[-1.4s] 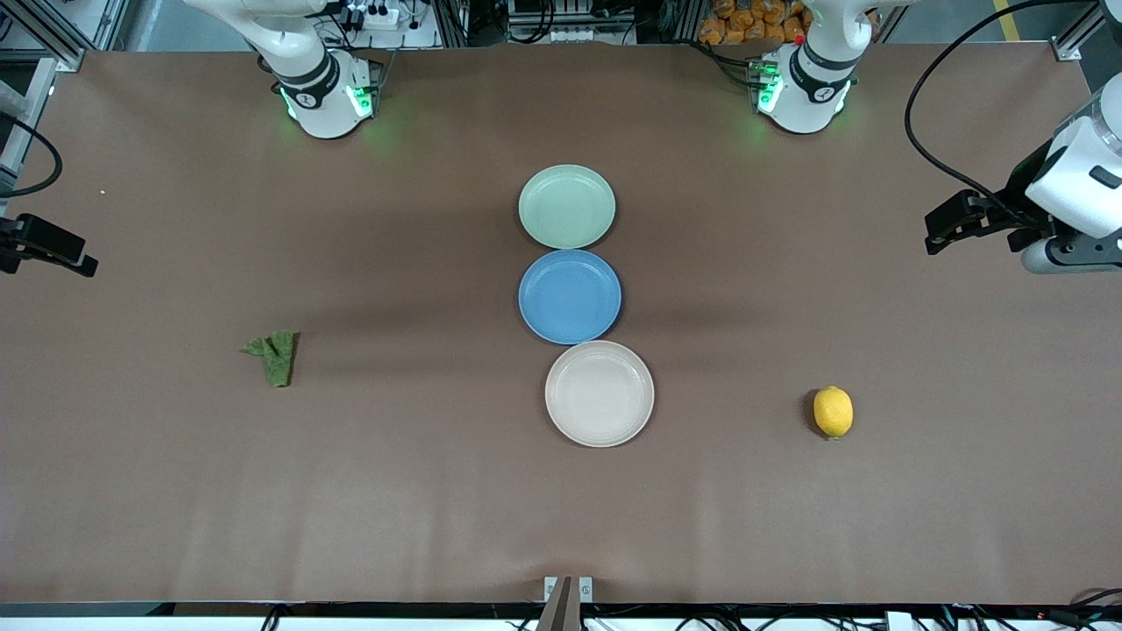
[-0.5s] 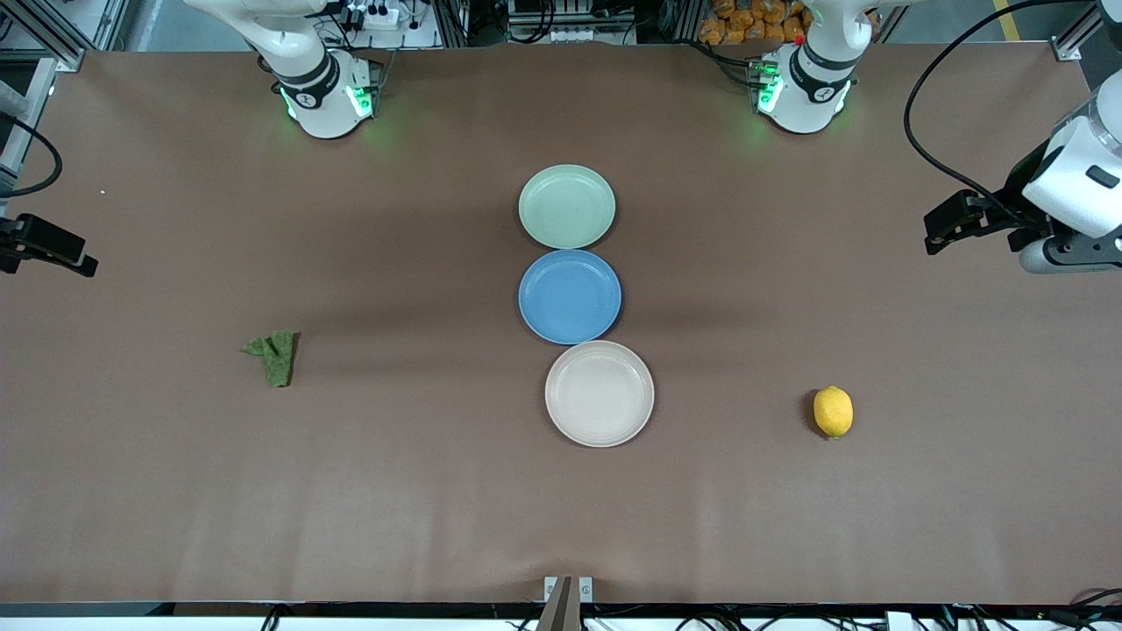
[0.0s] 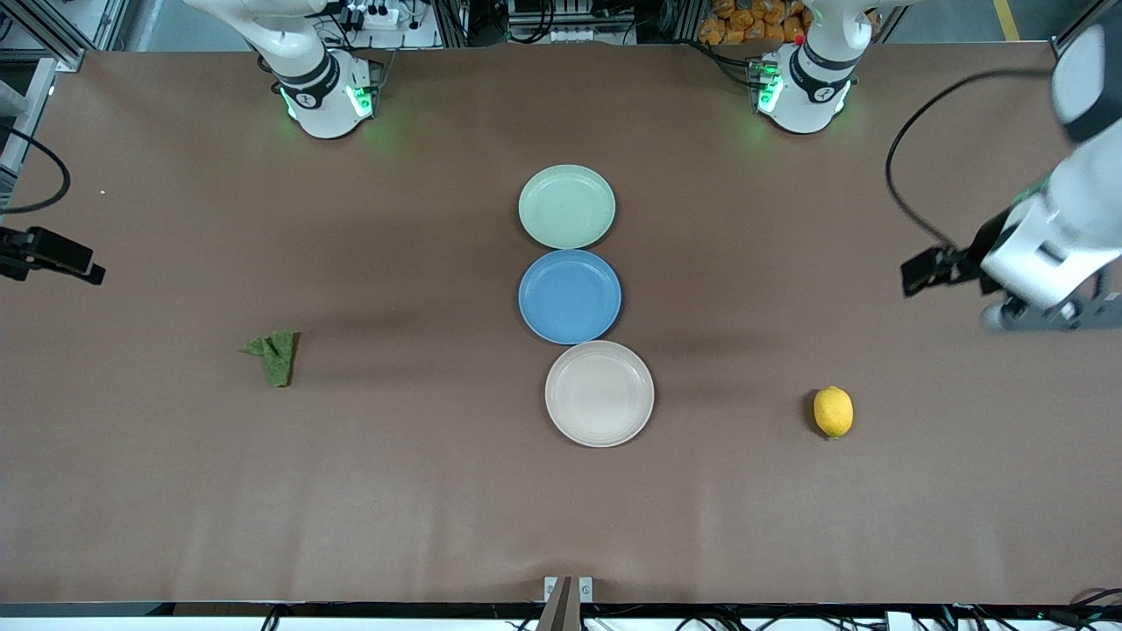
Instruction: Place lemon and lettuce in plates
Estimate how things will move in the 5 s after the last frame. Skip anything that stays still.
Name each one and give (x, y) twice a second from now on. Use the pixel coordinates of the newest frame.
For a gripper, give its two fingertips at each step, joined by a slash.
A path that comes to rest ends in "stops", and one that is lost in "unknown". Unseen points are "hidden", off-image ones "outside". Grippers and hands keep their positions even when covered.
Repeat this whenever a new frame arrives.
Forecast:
yellow lemon: (833, 412) (833, 412) (833, 412) (833, 413) (832, 417) (821, 422) (764, 415) (659, 377) (599, 372) (598, 385) (600, 387)
robot's left gripper: (906, 293)/(976, 291) (852, 361)/(910, 359) (824, 393)/(876, 393) (816, 406)/(863, 405) (814, 406)/(847, 406) (810, 418)/(843, 418) (747, 409)/(783, 412) (645, 371)/(679, 373) (582, 371)/(614, 372) (581, 379)/(617, 379) (637, 390)/(691, 384)
robot's right gripper: (31, 274)/(100, 278) (32, 289)/(97, 296) (57, 313)/(119, 319) (91, 340)/(149, 346) (113, 367)/(169, 372) (138, 373)/(192, 375) (167, 376)/(218, 379) (221, 366)/(267, 369) (239, 353)/(283, 357) (260, 352)/(302, 358) (274, 357)/(295, 360)

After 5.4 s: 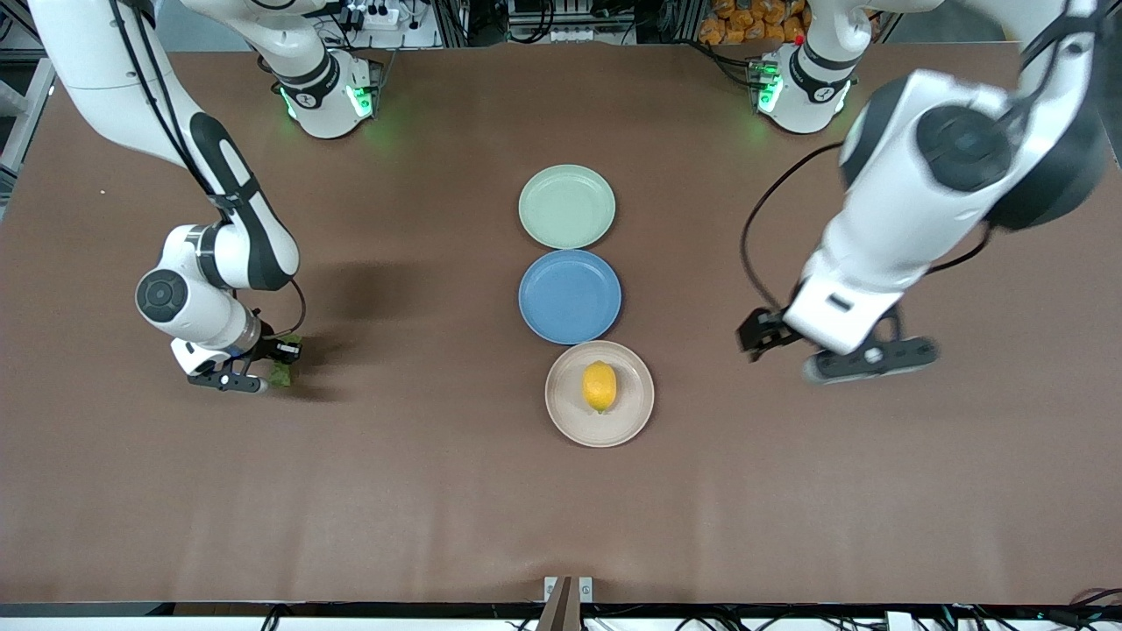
green lettuce leaf: (273, 358) (271, 357) (337, 330) (402, 302) (470, 257) (539, 211) (574, 194) (577, 202) stops
robot's left gripper: (750, 356)/(815, 347) (843, 306)/(913, 290) (894, 273)/(969, 257) (925, 253)/(1004, 241) (930, 252)/(1007, 240) (931, 250)/(1006, 238) (926, 255)/(1000, 244) (927, 257)/(1001, 245) stops
robot's right gripper: (286, 359)/(288, 359) (285, 355)/(287, 355) (327, 342)/(330, 342) (414, 287)/(417, 287) (513, 215)/(515, 215) (555, 186)/(557, 185) (568, 188)/(570, 188) (568, 198)/(571, 197) (560, 204)/(589, 202) (533, 216)/(580, 215) (447, 264)/(499, 264)

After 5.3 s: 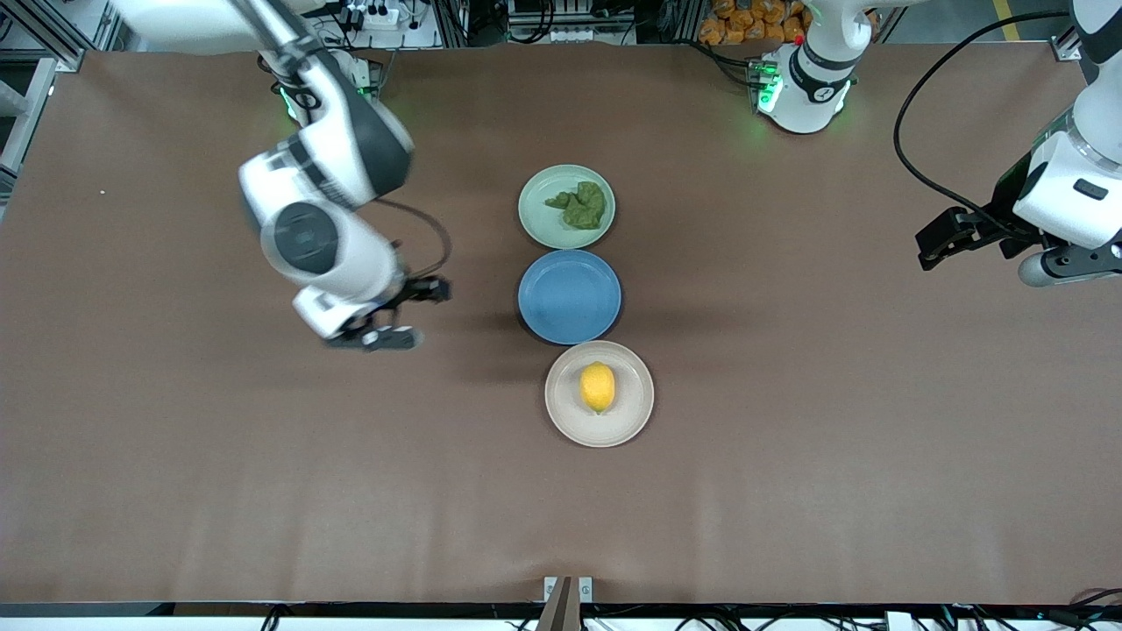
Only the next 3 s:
robot's left gripper: (926, 264)/(999, 253) (921, 263)/(995, 252) (912, 257)/(988, 251) (885, 237)/(962, 240) (892, 233)/(969, 235) (900, 226)/(978, 228) (900, 226)/(978, 228)
robot's right gripper: (378, 297)/(433, 297) (281, 334)/(337, 338) (169, 356)/(234, 352) (95, 320)/(169, 319) (82, 294)/(152, 296) (81, 281)/(151, 282) (75, 278)/(144, 279)

